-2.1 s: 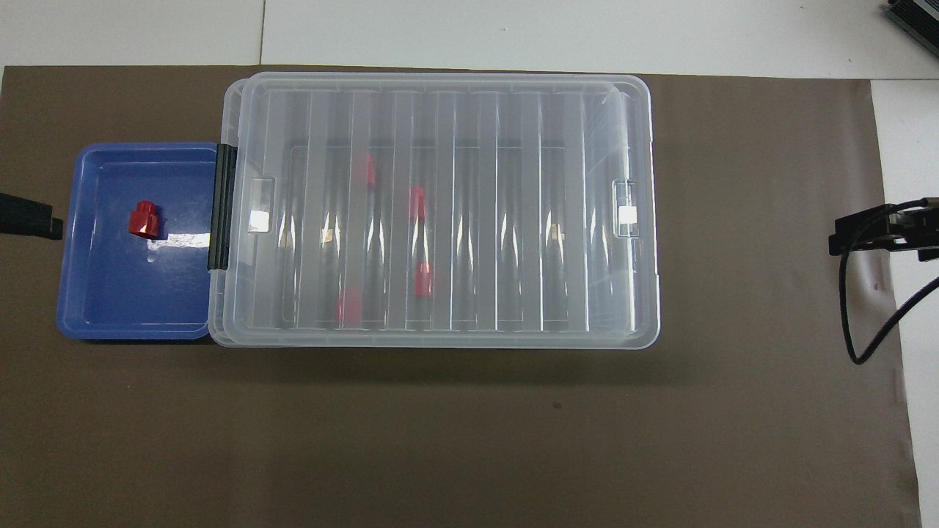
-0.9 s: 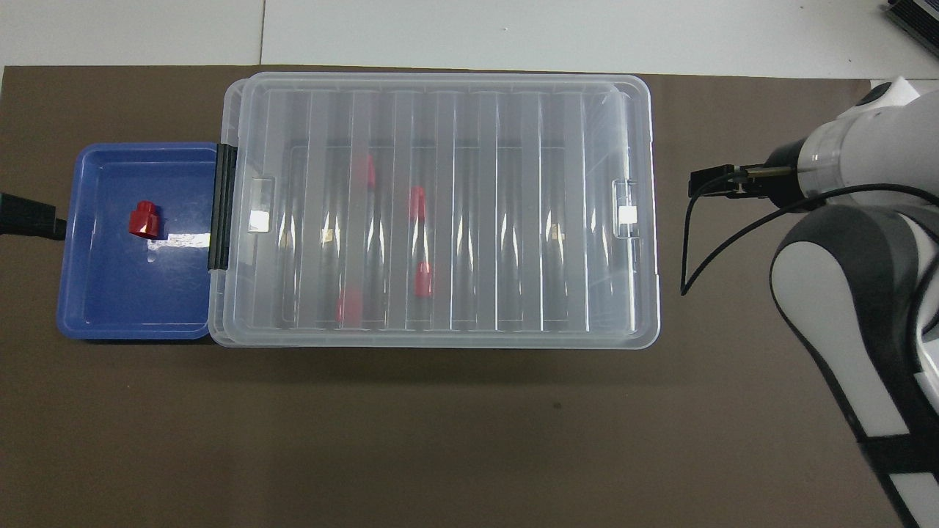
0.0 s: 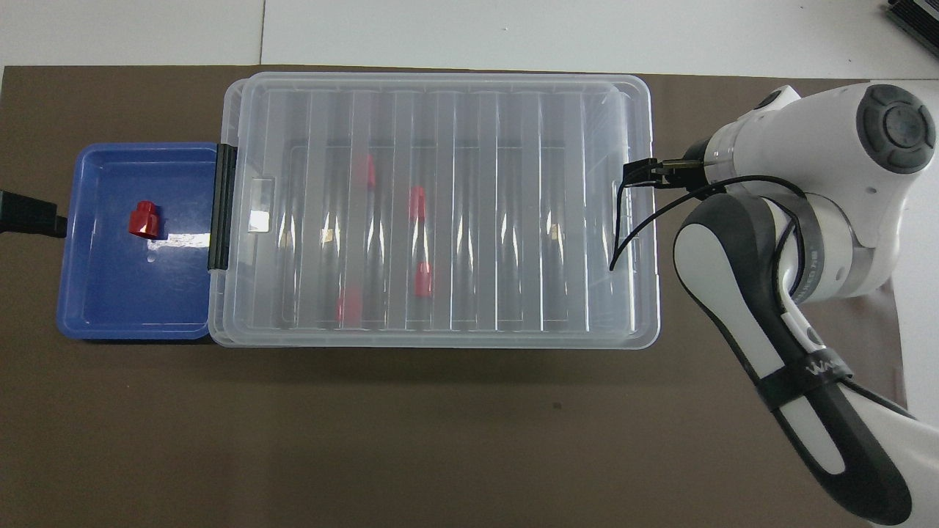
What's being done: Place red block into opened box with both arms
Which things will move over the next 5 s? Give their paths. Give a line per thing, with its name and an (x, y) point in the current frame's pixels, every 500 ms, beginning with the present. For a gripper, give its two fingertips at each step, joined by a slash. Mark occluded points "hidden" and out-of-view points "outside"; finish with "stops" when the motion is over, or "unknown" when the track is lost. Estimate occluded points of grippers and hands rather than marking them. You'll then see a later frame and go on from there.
clear plastic lid: (443, 210) (458, 210) (502, 210) (520, 210) (559, 211) (578, 211) (586, 211) stops
robot's left gripper: (54, 225)/outside (54, 225)/outside (56, 227)/outside (57, 229)/outside (66, 225)/outside (71, 223)/outside (91, 225)/(21, 227) (117, 216)/(54, 219) (134, 210)/(77, 215) (147, 211)/(94, 216) (154, 212)/(102, 217)
robot's right gripper: (685, 185)/(629, 182) (720, 182)/(662, 180) (756, 181)/(697, 180) (785, 181)/(726, 182) (808, 184)/(748, 186) (833, 187)/(772, 190) (838, 188)/(776, 191) (863, 191)/(795, 192) (938, 244)/(857, 237) (933, 258)/(851, 248) (931, 258)/(849, 249)

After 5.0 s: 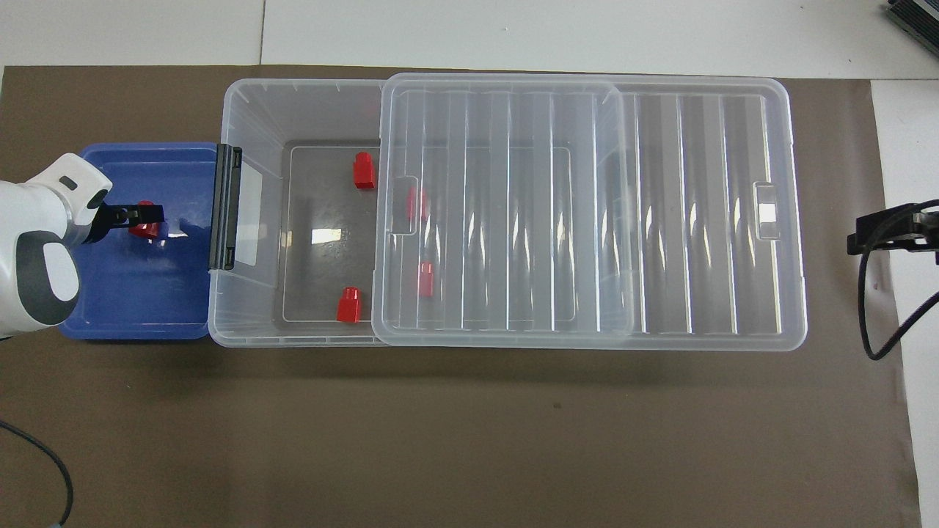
red block: (144, 220) (144, 220) (144, 220) (142, 215) (132, 203) (123, 186) (181, 177) (241, 177) (305, 198) (324, 210) (324, 211)
robot's left gripper: (155, 211)/(102, 217) (160, 211)/(107, 215) (158, 211)/(120, 214) (151, 211)/(132, 213) (137, 192)/(117, 195) (134, 174)/(112, 179) (221, 160)/(200, 169) (273, 158)/(252, 167) (314, 187)/(294, 192) (329, 198)/(311, 203) (332, 198)/(304, 205)
robot's right gripper: (931, 258)/(849, 249) (902, 258)/(820, 247) (902, 258)/(820, 248) (902, 256)/(820, 250) (901, 257)/(820, 251) (901, 257)/(820, 251) (902, 257)/(820, 251) (902, 257)/(821, 251) (904, 257)/(823, 251) (902, 259)/(823, 253) (861, 264)/(841, 262)

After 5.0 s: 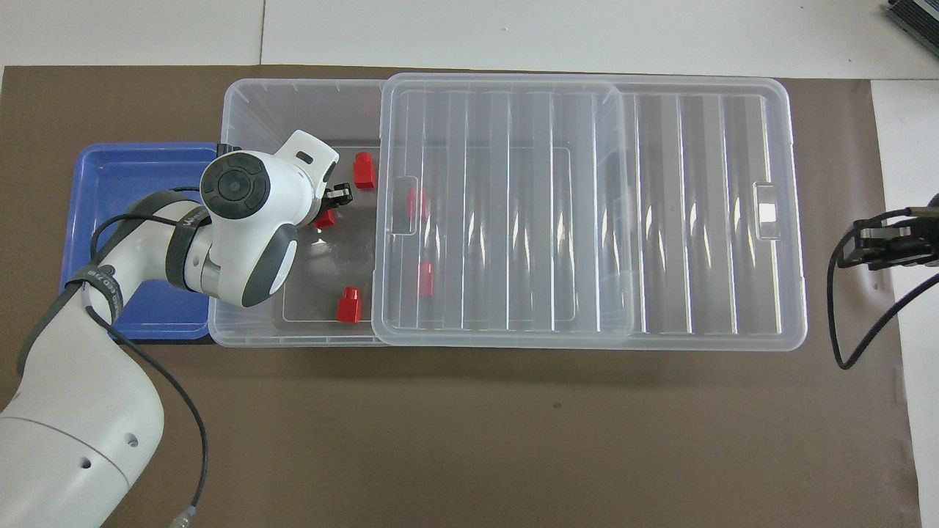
clear plastic lid: (587, 211) (587, 211) (587, 211) (587, 211) (587, 211) (585, 211) (560, 211) (520, 211) (481, 210) (455, 210) (447, 210)
robot's left gripper: (331, 199)/(307, 205) (339, 198)/(292, 210) (330, 199)/(279, 214) (320, 199)/(264, 217) (267, 189)/(203, 211) (118, 195)/(37, 214) (73, 208)/outside (76, 208)/outside (81, 207)/outside (91, 205)/(13, 227) (92, 205)/(14, 227)
robot's right gripper: (864, 264)/(839, 262) (859, 268)/(859, 268) (882, 252)/(882, 252) (897, 230)/(897, 230) (846, 211)/(846, 211) (790, 196)/(789, 196) (758, 189)/(757, 189) (711, 191)/(710, 191) (678, 196)/(677, 196) (658, 200)/(657, 200) (653, 201)/(653, 201)

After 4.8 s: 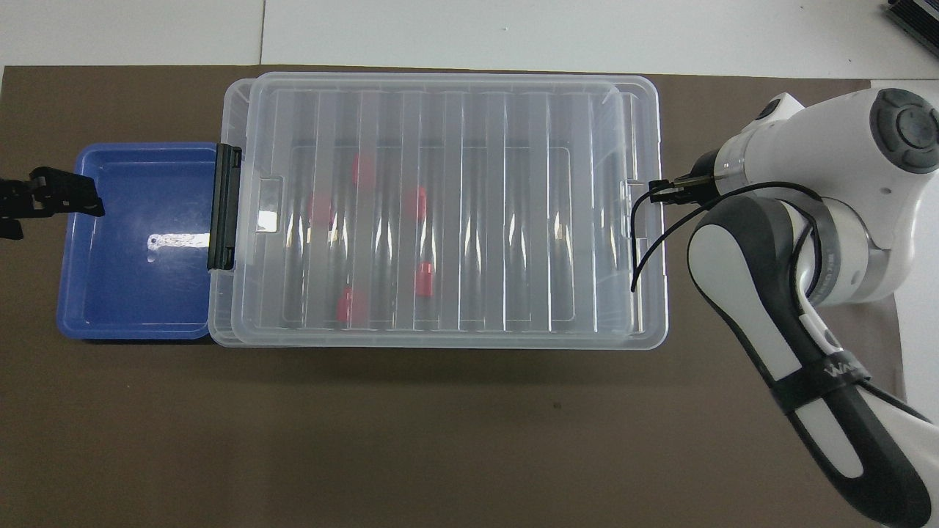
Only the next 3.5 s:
robot's left gripper: (92, 205)/(14, 227) (92, 205)/(14, 227) (92, 205)/(14, 227) (92, 205)/(14, 227) (91, 211)/(12, 233) (80, 215)/outside stops
robot's right gripper: (656, 200)/(655, 200) (650, 202)/(649, 202) (659, 205)/(652, 206) (783, 202)/(726, 204) (893, 253)/(813, 243) (898, 266)/(817, 256) stops

